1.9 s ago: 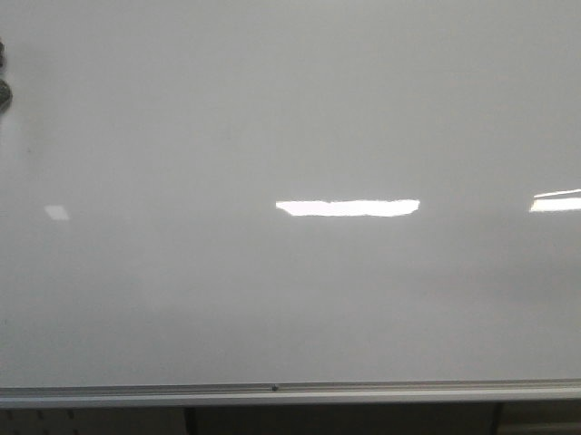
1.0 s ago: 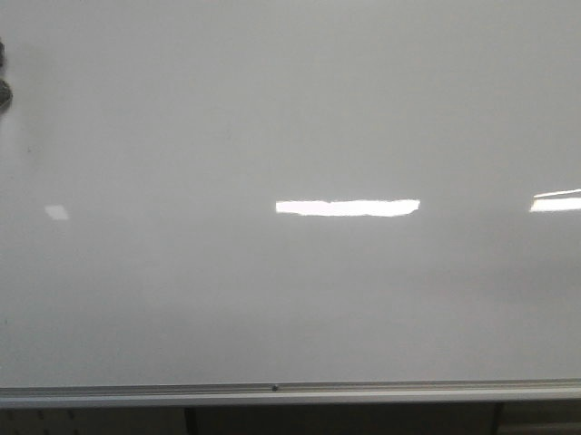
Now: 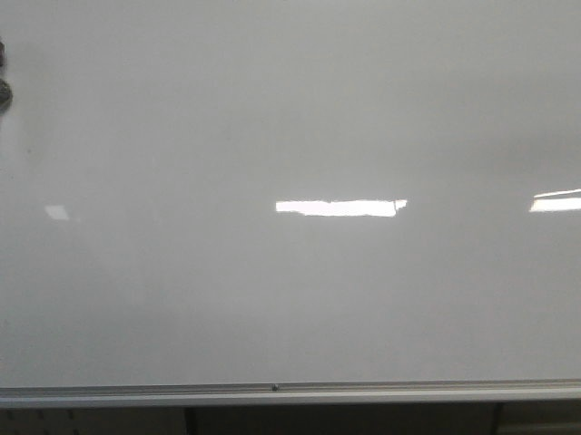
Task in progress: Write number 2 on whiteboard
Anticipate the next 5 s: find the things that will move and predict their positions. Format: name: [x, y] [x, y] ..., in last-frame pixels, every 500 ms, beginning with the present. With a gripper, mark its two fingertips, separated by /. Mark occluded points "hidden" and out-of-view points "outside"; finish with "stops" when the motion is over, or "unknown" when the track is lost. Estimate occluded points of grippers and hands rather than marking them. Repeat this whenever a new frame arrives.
left gripper: outside outside outside outside outside outside [19, 82]/[10, 129] [21, 89]/[4, 113] [23, 93]/[0, 104] outside outside

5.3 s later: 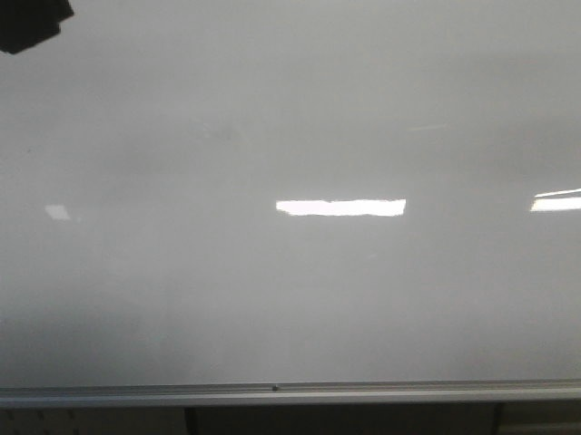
taped black whiteboard marker: hidden [147, 47] [167, 43] [186, 39] [194, 42] [281, 33] [452, 11] [533, 8] [538, 24] [516, 31] [485, 40]
left gripper: [35, 43]/[57, 20] [104, 126]/[122, 103] [128, 120]/[147, 96] [152, 115]/[171, 89] [151, 122]/[172, 95] [151, 126]/[172, 98] outside outside outside outside outside
right gripper: outside [565, 53]/[577, 41] outside outside outside outside outside outside outside outside [507, 39]/[501, 17]

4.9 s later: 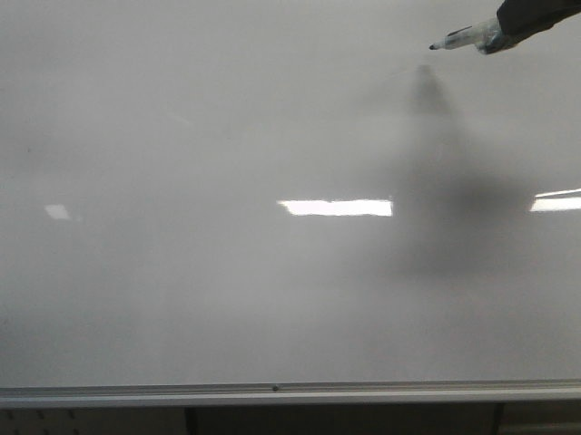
taped black whiteboard marker: [484, 34] [491, 67] [498, 100] [520, 72] [501, 49] [482, 79] [480, 73] [449, 62] [330, 28] [238, 2] hidden
left gripper: outside outside outside outside outside [365, 118]/[398, 73] [386, 131]/[414, 90] [382, 131]/[400, 97] [275, 72]/[267, 54] [192, 25]/[163, 20] outside
right gripper: [507, 31]/[501, 13] [508, 75]/[502, 37] [510, 118]/[504, 61] [548, 94]/[550, 42] [570, 58]/[575, 24] [579, 71]/[570, 36] [579, 63]/[563, 31] [579, 59]/[559, 27] outside outside outside

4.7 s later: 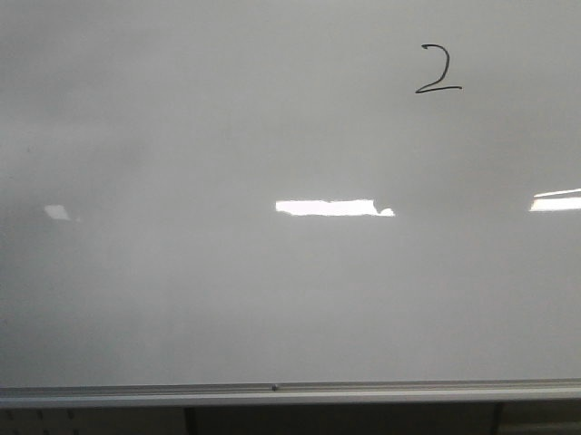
taped black whiteboard marker: hidden hidden [0, 63] [4, 89] stops
left gripper: outside outside outside [25, 121]/[7, 141] [11, 109]/[8, 140] outside outside outside outside outside outside

